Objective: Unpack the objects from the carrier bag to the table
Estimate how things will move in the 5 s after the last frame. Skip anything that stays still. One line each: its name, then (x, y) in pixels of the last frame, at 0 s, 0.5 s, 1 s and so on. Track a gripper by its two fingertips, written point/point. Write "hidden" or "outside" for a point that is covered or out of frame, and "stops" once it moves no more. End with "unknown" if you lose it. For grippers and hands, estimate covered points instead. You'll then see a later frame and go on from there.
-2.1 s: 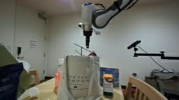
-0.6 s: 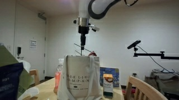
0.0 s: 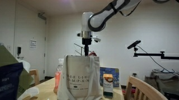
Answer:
gripper: (86, 55)/(86, 59) (86, 59)/(87, 63) (85, 61)/(86, 64) (82, 52)/(82, 52) (84, 48)/(84, 49) (88, 52)/(87, 54) (90, 55)/(89, 58) (87, 46)/(86, 49) (83, 50)/(81, 52) (84, 59)/(83, 62) (84, 62)/(83, 64)

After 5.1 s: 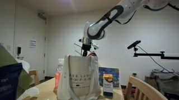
white canvas tote bag: (80, 78) (80, 77) (80, 72) (81, 67) (81, 68) (80, 75) (80, 82) (80, 84) stops
gripper: (84, 62)/(83, 64) (82, 61)/(82, 61) (81, 56)/(81, 56) (81, 49)/(81, 49) (80, 55)/(80, 55) (80, 64)/(80, 66) (80, 63)/(84, 69) (79, 53)/(82, 57) (82, 59)/(82, 60) (83, 66)/(83, 66) (85, 72)/(85, 72)

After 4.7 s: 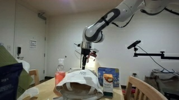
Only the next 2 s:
gripper: (83, 69)/(83, 69) (87, 74)/(87, 74) (86, 73)/(86, 73) (84, 68)/(84, 69) (86, 53)/(86, 56)

